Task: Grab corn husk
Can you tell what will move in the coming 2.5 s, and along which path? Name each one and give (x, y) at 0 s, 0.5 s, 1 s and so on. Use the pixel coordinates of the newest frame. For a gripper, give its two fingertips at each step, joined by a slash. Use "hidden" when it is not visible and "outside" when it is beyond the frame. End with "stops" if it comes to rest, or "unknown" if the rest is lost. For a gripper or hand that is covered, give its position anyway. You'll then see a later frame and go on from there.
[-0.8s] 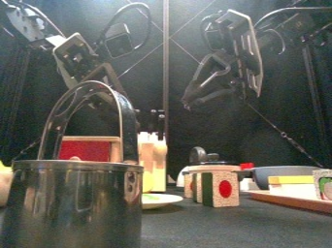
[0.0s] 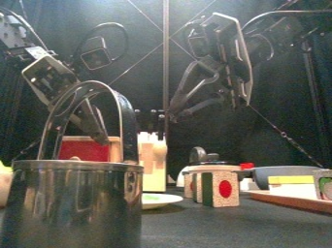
robot's left gripper: (113, 135)/(102, 123) (111, 146)/(93, 149) (114, 156)/(84, 169) (116, 163)/(84, 181) (118, 170)/(85, 189) (118, 170)/(86, 189)
robot's right gripper: (172, 101)/(180, 115) (172, 103)/(180, 118) (174, 106)/(182, 120) (174, 106)/(182, 121) (175, 108)/(183, 122) (175, 108)/(183, 123)

